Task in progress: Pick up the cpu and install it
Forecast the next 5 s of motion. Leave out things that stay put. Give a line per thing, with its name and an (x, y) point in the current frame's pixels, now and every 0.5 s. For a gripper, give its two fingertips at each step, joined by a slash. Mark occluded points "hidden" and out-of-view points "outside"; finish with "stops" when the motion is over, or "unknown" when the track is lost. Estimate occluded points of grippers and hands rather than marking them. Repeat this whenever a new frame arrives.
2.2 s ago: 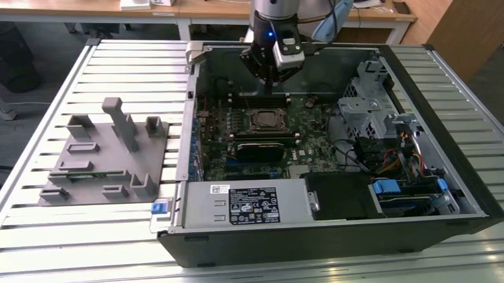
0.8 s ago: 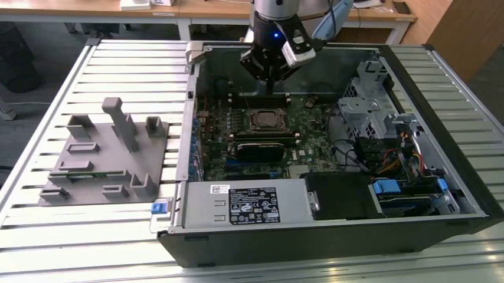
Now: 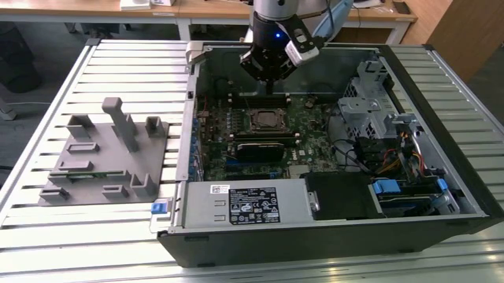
gripper: (268, 95)/(267, 95) (264, 95)/(263, 95) (257, 96)/(257, 96) (253, 97)/(252, 98) (250, 100)/(249, 100) (244, 101)/(243, 101) (240, 101)/(239, 101) stops

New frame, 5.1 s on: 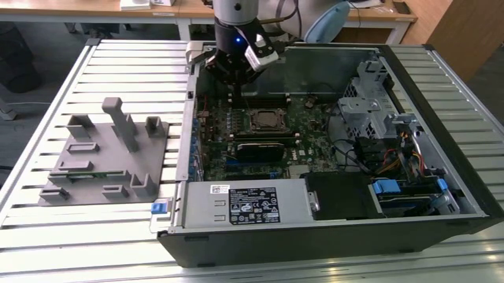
metal CPU socket lever: (247, 103) (247, 103) (248, 103) (249, 102) (254, 102) (261, 103) stops
gripper: (238, 98)/(237, 98) (238, 97)/(237, 97) (238, 96)/(237, 96) (243, 96)/(242, 96) (250, 96)/(249, 96) (257, 95)/(256, 95) (258, 94)/(257, 94) (259, 96)/(258, 96) (260, 98)/(259, 98) stops

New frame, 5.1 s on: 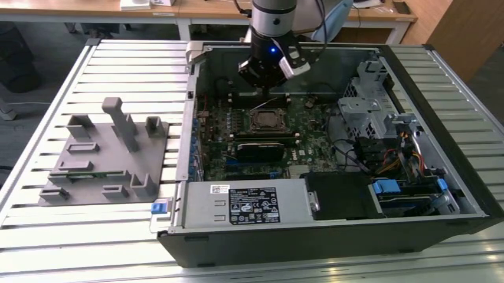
gripper: (264, 99)/(263, 99) (266, 100)/(265, 100) (268, 100)/(267, 100) (269, 101)/(268, 101) (270, 101)/(269, 101) (271, 103)/(270, 103) (271, 104)/(271, 104) (272, 106)/(271, 106) stops

